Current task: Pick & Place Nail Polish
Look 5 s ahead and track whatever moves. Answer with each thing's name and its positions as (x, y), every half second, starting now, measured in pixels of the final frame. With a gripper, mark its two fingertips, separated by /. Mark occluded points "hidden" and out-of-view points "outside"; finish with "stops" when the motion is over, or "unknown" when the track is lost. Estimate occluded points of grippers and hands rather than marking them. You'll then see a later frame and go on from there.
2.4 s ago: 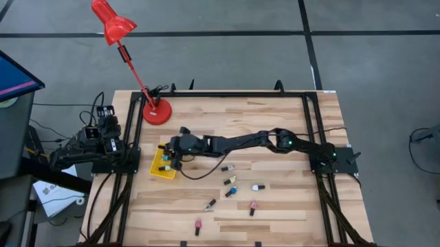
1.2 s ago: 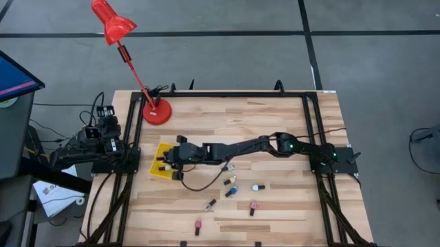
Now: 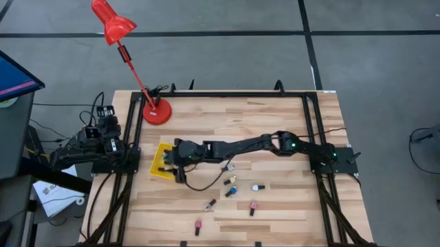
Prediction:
pink nail polish bottle: (198, 227) (198, 227) (198, 227) (198, 227) (198, 227) (198, 227) (198, 227) (196, 226) (193, 224) (190, 221) (181, 204)
robot's left gripper: (110, 117)/(110, 117) (110, 117)/(110, 117) (110, 117)/(110, 117) (117, 118)/(117, 118) (141, 124)/(141, 125) (147, 126)/(147, 127) stops
robot's right gripper: (163, 171)/(164, 160) (181, 212)/(173, 201) (184, 227)/(176, 216) (184, 228)/(175, 217) (184, 228)/(176, 218) (186, 235)/(177, 225) (196, 234)/(186, 226) (199, 229)/(188, 221) (199, 226)/(192, 220) (194, 221)/(190, 217) (184, 208)/(181, 203)

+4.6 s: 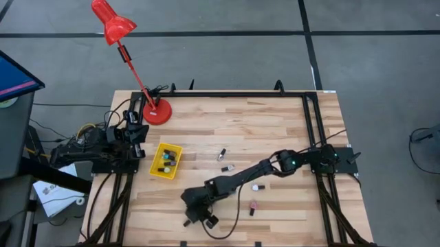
pink nail polish bottle: (190, 220) (179, 200) (167, 177) (159, 161) (160, 159) (162, 160) (163, 163) stops
robot's right gripper: (193, 220)/(189, 216) (180, 204)/(177, 200) (162, 176)/(161, 171) (161, 164)/(161, 159) (161, 160)/(162, 155) (164, 163)/(165, 158) (164, 165)/(165, 155) (178, 177)/(176, 166) (218, 185)/(216, 175) (234, 194)/(232, 184) (233, 188)/(231, 179)

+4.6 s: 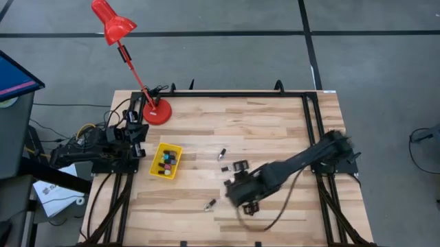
silver glitter nail polish bottle: (210, 205) (210, 205) (210, 205) (210, 205) (209, 201) (204, 195) (183, 174) (170, 156) (169, 150) stops
robot's right gripper: (237, 191)/(235, 182) (230, 187)/(228, 177) (214, 207)/(207, 194) (209, 213)/(202, 202) (208, 209)/(205, 204) (201, 199)/(199, 194) (177, 179)/(176, 173) (168, 156)/(168, 151) (161, 152)/(162, 146) (161, 153)/(162, 148) (165, 154)/(166, 149)

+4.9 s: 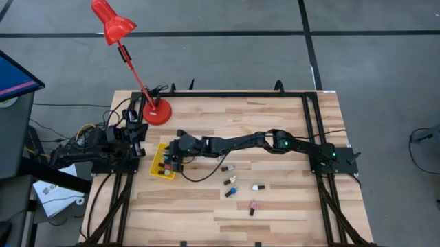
clear nail polish bottle: (221, 154) (221, 154) (221, 154) hidden (221, 154) hidden hidden hidden hidden (177, 143) (164, 151)
robot's right gripper: (164, 154)/(165, 149) (166, 154)/(167, 149) (169, 153)/(169, 142) (211, 146)/(210, 137) (229, 147)/(228, 139) (223, 160)/(218, 150) (224, 161)/(219, 152) (221, 156)/(220, 154) (206, 148)/(206, 146) (179, 145)/(179, 143) (164, 153)/(164, 150)

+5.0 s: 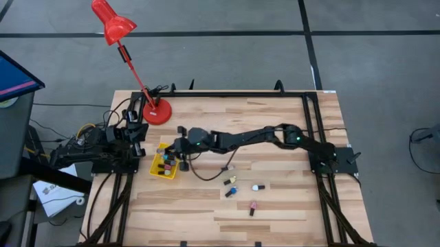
robot's right gripper: (164, 153)/(164, 150) (164, 159)/(164, 156) (167, 158)/(167, 156) (169, 157)/(169, 153) (176, 156)/(175, 147) (230, 154)/(229, 147) (267, 160)/(268, 152) (257, 187)/(258, 177) (249, 191)/(250, 182) (251, 190)/(251, 185) (250, 183)/(250, 180)

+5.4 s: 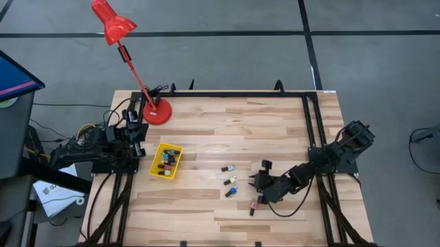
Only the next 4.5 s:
white nail polish bottle: hidden hidden hidden (263, 181) (263, 180) (262, 178) (254, 177) (224, 167) (193, 158) (170, 158)
robot's right gripper: (248, 183)/(249, 178) (248, 182)/(250, 170) (255, 176)/(258, 166) (260, 181)/(262, 171) (263, 183)/(264, 173) (260, 184)/(262, 174) (259, 183)/(259, 178) (243, 174)/(244, 169) (201, 154)/(202, 149) (160, 162)/(160, 156)

